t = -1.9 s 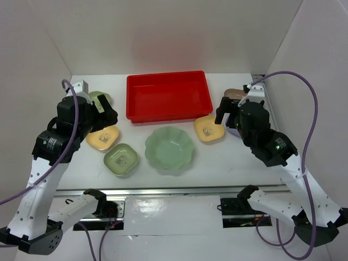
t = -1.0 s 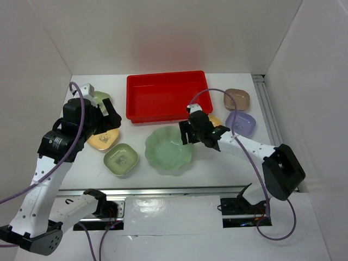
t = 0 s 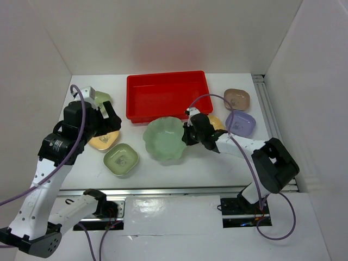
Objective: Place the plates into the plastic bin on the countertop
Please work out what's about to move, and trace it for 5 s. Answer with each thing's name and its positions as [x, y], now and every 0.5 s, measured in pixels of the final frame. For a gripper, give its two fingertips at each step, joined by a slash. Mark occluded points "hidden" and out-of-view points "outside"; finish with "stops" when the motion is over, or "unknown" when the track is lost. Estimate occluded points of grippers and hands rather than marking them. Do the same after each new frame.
large green wavy plate: [165, 138] [163, 144] [160, 140] [161, 82] [172, 89] [171, 90] stops
yellow square plate: [209, 128] [209, 128] [209, 128] [209, 128] [209, 128] [209, 128] [209, 128] [209, 128] [209, 128] [209, 128] [204, 137]
robot's left gripper: [100, 124]/[120, 119] [99, 124]/[119, 119] [99, 124]/[119, 119] [104, 130]/[123, 125] [109, 133]/[128, 130] [111, 134]/[129, 131] [115, 134]/[133, 132] [151, 141]/[165, 139] [186, 136]/[200, 133] [189, 138]/[202, 134] [197, 135]/[197, 135]
robot's right gripper: [184, 139]/[184, 139] [181, 142]/[181, 142] [180, 132]/[180, 132] [179, 85]/[179, 85] [188, 92]/[188, 92] [183, 93]/[189, 94] [181, 87]/[193, 89] [190, 76]/[209, 78] [232, 80]/[255, 88] [230, 87]/[253, 94] [230, 89]/[253, 95]

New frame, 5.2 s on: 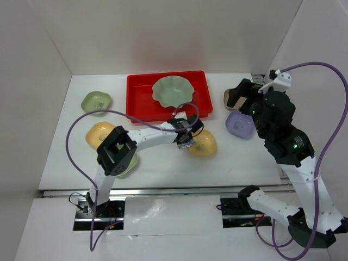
yellow square plate: [201, 142] [186, 111] [173, 86] [170, 92] [173, 95] stops
purple square plate: [240, 123] [240, 123] [240, 123] [240, 123] [240, 123] [240, 123] [240, 123] [238, 116] [223, 99] [193, 84] [177, 86]
robot's left gripper: [187, 146]/[187, 146] [170, 100]/[170, 100] [162, 90]/[162, 90] [149, 89]/[162, 85] [151, 86]/[166, 81] [154, 120]/[173, 120] [147, 135]/[166, 137] [141, 133]/[160, 134] [140, 138]/[159, 137] [142, 139]/[161, 138] [139, 140]/[157, 140]
robot's right gripper: [231, 90]/[254, 96] [231, 91]/[254, 96] [220, 101]/[241, 104] [217, 104]/[237, 106] [217, 110]/[236, 115] [239, 124]/[254, 134] [248, 132]/[251, 134] [247, 131]/[247, 131] [244, 108]/[244, 108] [202, 89]/[202, 89] [189, 88]/[189, 88]

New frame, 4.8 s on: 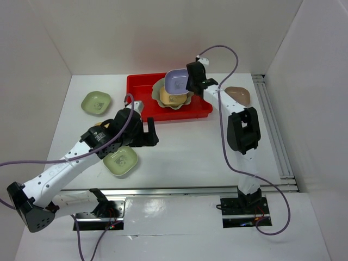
purple square plate: [178, 82] [174, 94] stops
brown square plate: [237, 97] [237, 97] [237, 97] [237, 97] [237, 97] [232, 100] [219, 85] [205, 70] [186, 77] [178, 85] [174, 89]
robot's left gripper: [139, 140]/[158, 139] [139, 142]/[157, 141] [139, 145]/[157, 145] [142, 149]/[159, 149] [144, 149]/[161, 150] [146, 149]/[163, 151] [146, 151]/[162, 152] [144, 151]/[161, 152] [134, 145]/[153, 145] [131, 147]/[150, 148] [128, 148]/[147, 148]
robot's right gripper: [192, 86]/[192, 86] [181, 91]/[189, 92] [191, 74]/[208, 77] [248, 96]/[263, 105] [245, 104]/[256, 110] [245, 107]/[245, 107] [245, 99]/[245, 99] [212, 73]/[213, 74] [191, 75]/[191, 75] [190, 79]/[190, 79] [178, 84]/[191, 80]

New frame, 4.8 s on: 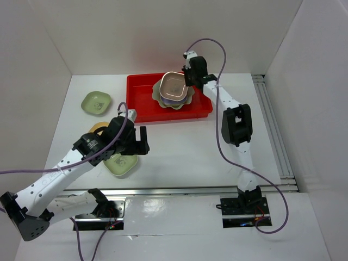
brown square plate: [174, 86] [174, 94] [174, 94] [174, 94] [174, 94] [174, 94] [174, 94] [174, 94] [174, 94] hidden hidden
green square plate: [121, 159] [121, 159] [121, 159] [121, 159] [126, 161] [136, 163] [149, 134] [163, 96] [173, 87] [173, 92] [173, 92]
robot's left gripper: [130, 148]/[148, 148] [128, 149]/[147, 149] [130, 159]/[148, 157] [134, 158]/[149, 156] [139, 155]/[140, 155] [154, 168]/[155, 168] [167, 137]/[168, 137] [181, 96]/[181, 97] [182, 93]/[183, 94] [173, 90]/[188, 95] [111, 90]/[127, 81]
robot's right gripper: [186, 81]/[186, 81] [177, 82]/[192, 77] [181, 74]/[201, 68] [172, 97]/[191, 89] [172, 99]/[192, 91] [180, 94]/[201, 88] [215, 79]/[239, 82] [245, 74]/[269, 82] [246, 76]/[270, 84] [235, 77]/[260, 83] [210, 78]/[236, 81]

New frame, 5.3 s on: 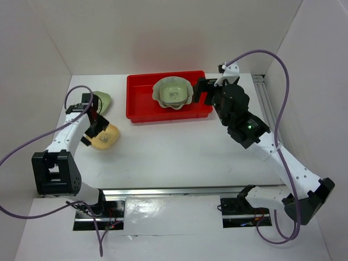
yellow square plate: [102, 136] [102, 136] [100, 132] [108, 116] [154, 71] [170, 78] [172, 91] stops
robot's left gripper: [91, 143]/[103, 130] [92, 159]/[101, 145] [98, 148]/[98, 148] [92, 126]/[92, 126] [143, 75]/[143, 75] [160, 87]/[160, 87] [157, 87]/[165, 85] [85, 80]/[98, 68] [89, 107]/[101, 97] [88, 114]/[99, 105] [90, 118]/[96, 112]
robot's right gripper: [195, 85]/[217, 84] [191, 91]/[212, 88] [191, 91]/[212, 88] [196, 88]/[217, 87] [212, 81]/[235, 83] [214, 83]/[237, 85] [213, 84]/[235, 86] [208, 86]/[230, 87] [204, 88]/[226, 87] stops

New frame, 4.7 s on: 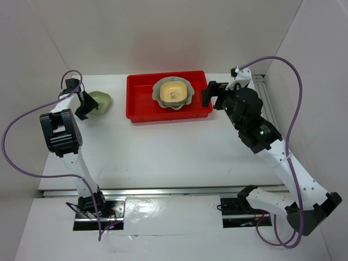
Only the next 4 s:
green square plate: [96, 103] [100, 101] [107, 72] [164, 62] [177, 80] [175, 86] [173, 91] stops
robot's left gripper: [88, 117]/[97, 109] [92, 111]/[92, 111] [98, 79]/[98, 79] [155, 72]/[155, 72] [165, 85]/[165, 85] [159, 90]/[164, 89] [144, 74]/[160, 70] [106, 110]/[126, 106] [87, 130]/[107, 127]
robot's right gripper: [203, 90]/[224, 89] [203, 90]/[224, 89] [205, 89]/[227, 89] [211, 86]/[233, 88] [215, 84]/[237, 87] [214, 84]/[236, 87] [212, 87]/[234, 89] [218, 97]/[240, 98] [233, 104]/[255, 105]

